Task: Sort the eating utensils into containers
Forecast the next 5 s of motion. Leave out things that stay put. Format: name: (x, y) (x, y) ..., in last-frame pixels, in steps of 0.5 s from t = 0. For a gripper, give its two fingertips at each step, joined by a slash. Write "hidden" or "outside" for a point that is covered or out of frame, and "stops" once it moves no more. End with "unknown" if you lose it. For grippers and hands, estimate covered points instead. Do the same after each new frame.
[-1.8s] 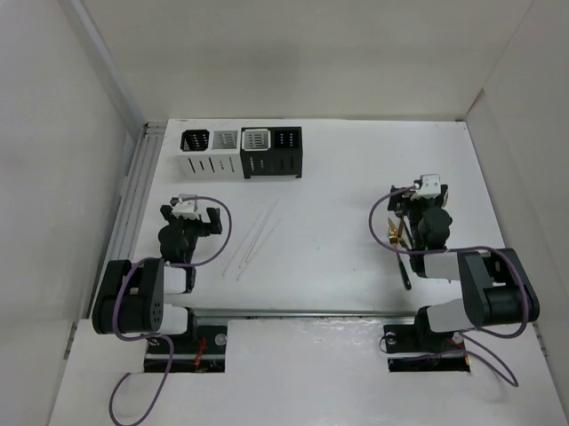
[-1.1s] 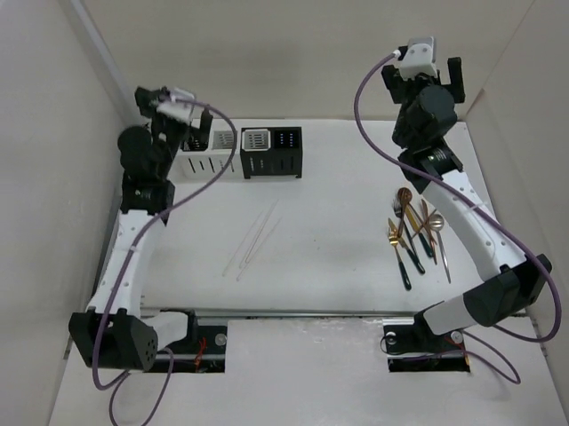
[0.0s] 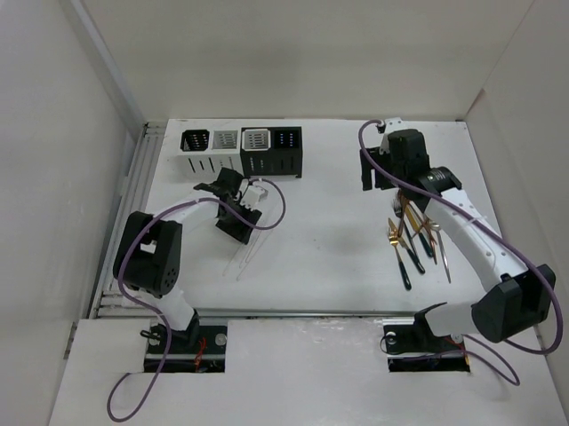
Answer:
white chopstick: (243, 243) (241, 239) (243, 222) (239, 179) (215, 141) (195, 111) hidden (207, 127) stops
robot's left gripper: (236, 234)/(247, 241) (239, 236)/(248, 243) (242, 237)/(243, 238) (242, 175)/(243, 176) (195, 90)/(197, 90) (195, 104)/(196, 105) (189, 135)/(208, 137) (211, 143)/(229, 155) (252, 240)/(257, 246) (251, 235)/(256, 240) (254, 222)/(260, 228)
robot's right gripper: (363, 177)/(389, 172) (370, 175)/(397, 171) (382, 173)/(410, 169) (370, 168)/(396, 164) (344, 151)/(367, 144) (339, 141)/(362, 133) (343, 138)/(369, 129) (341, 162)/(370, 151) (354, 176)/(379, 168) (361, 177)/(388, 171) (366, 178)/(394, 172)

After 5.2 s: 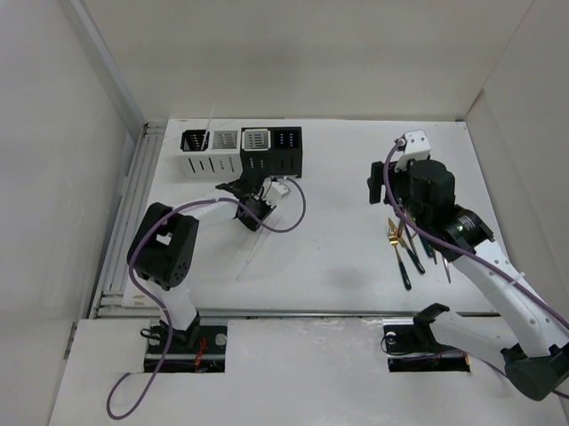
white chopstick: (258, 225) (246, 192) (196, 109) (198, 105) (203, 116) (206, 126) (206, 128) (206, 128) (206, 128) (206, 128) hidden
white chopstick: (263, 231) (265, 232) (265, 233) (265, 233) (265, 233) (265, 233) (265, 233) (265, 233) (265, 230) (258, 219) (227, 103)
robot's left gripper: (256, 226)/(258, 228) (250, 214)/(252, 215) (199, 98)/(201, 99) (198, 101)/(200, 101) (200, 124)/(204, 125) (171, 119)/(203, 130) (242, 214)/(251, 228) (252, 229)/(259, 242) (261, 230)/(265, 238) (260, 225)/(261, 226) (237, 110)/(239, 111)
robot's right gripper: (369, 178)/(397, 173) (370, 178)/(397, 173) (344, 176)/(368, 169) (322, 151)/(344, 142) (320, 150)/(343, 141) (325, 160)/(353, 150) (354, 211)/(382, 206) (365, 221)/(394, 221) (371, 223)/(401, 223) (373, 220)/(403, 220) (361, 199)/(390, 197)

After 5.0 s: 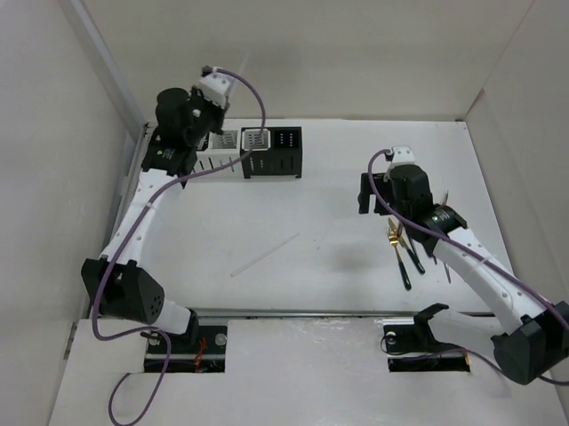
white chopstick: (226, 99) (196, 98) (202, 112) (206, 127) stops
white chopstick: (265, 255) (265, 255) (265, 255) (265, 255) (265, 255) (265, 255) (266, 249) (265, 194) (218, 88) (204, 96) (204, 119)
robot's left gripper: (229, 103)/(231, 104) (195, 102)/(197, 102) (203, 119)/(204, 119) (179, 117)/(207, 128) (259, 204)/(271, 230) (258, 240)/(267, 261) (264, 245)/(265, 246) (267, 190)/(268, 191) (211, 80)/(213, 80) (203, 95)/(205, 96) (201, 125)/(208, 127)
robot's right gripper: (359, 197)/(389, 194) (330, 155)/(357, 148) (329, 155)/(356, 147) (334, 160)/(363, 151) (342, 187)/(371, 177) (361, 209)/(391, 201) (371, 208)/(402, 202) (368, 207)/(399, 201) (344, 165)/(375, 157) (330, 141)/(359, 132) (357, 140)/(389, 134)

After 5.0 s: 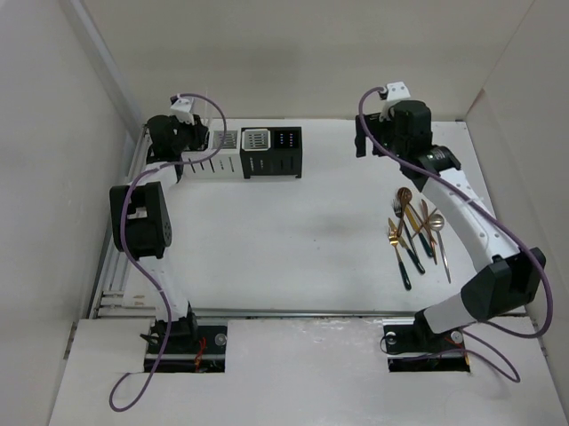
gold fork with dark green handle: (400, 260) (400, 260) (400, 260) (400, 260) (396, 261) (351, 202) (302, 113) hidden hidden (295, 148) (295, 148)
robot's left gripper: (201, 126)/(208, 127) (163, 117)/(190, 119) (140, 126)/(172, 126) (139, 136)/(172, 135) (132, 134)/(167, 132) (130, 135)/(165, 133) (133, 159)/(166, 149) (133, 166)/(164, 152) (130, 168)/(164, 154) (135, 175)/(170, 165) (129, 171)/(165, 160)
robot's right gripper: (357, 140)/(389, 134) (426, 186)/(435, 188) (393, 241)/(409, 241) (392, 256)/(410, 256) (396, 264)/(396, 264) (353, 206)/(353, 206) (301, 98)/(301, 98) (288, 128)/(288, 128) (294, 124)/(323, 116) (384, 235)/(401, 231) (393, 243)/(417, 241)

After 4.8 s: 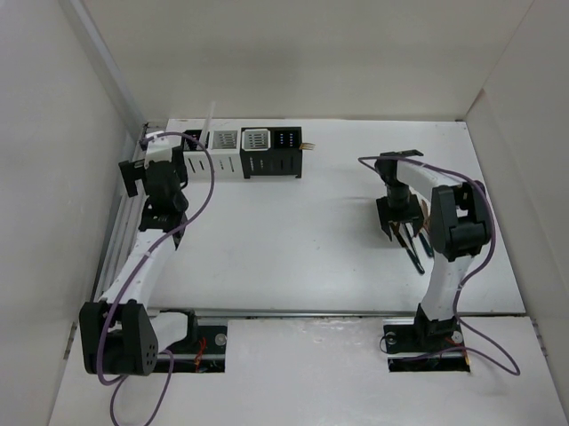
gold knife with dark green handle: (406, 247) (403, 248) (395, 245) (361, 231) (332, 160) (302, 105) (269, 105) (259, 127) (265, 133) stops
robot's right gripper: (393, 240)/(415, 237) (398, 259)/(417, 258) (394, 257)/(401, 256) (377, 247)/(377, 246) (330, 180)/(330, 180) (299, 81)/(300, 81) (255, 111)/(256, 111) (253, 136)/(265, 132) (282, 107)/(309, 98) (381, 226)/(397, 234) (376, 211)/(390, 221)

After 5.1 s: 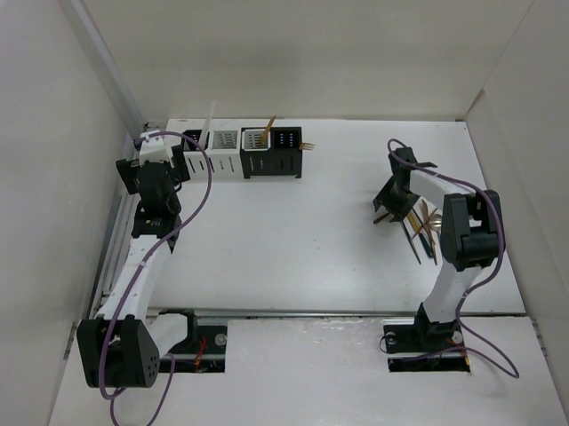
small copper fork: (396, 209) (394, 207) (374, 175) (309, 97) (286, 113) hidden (284, 135) stops
dark steel fork: (405, 231) (405, 227) (405, 227) (405, 227) hidden hidden (405, 227) (405, 227) (404, 227) (397, 216) (362, 150)
robot's right gripper: (378, 211)/(391, 221) (391, 212)/(392, 212) (375, 177)/(375, 177) (307, 103)/(307, 103) (276, 117)/(276, 117) (272, 127)/(294, 120) (292, 103)/(324, 88) (385, 198)/(404, 193) (396, 229)/(414, 226) (398, 224)/(400, 224) (365, 178)/(365, 178)

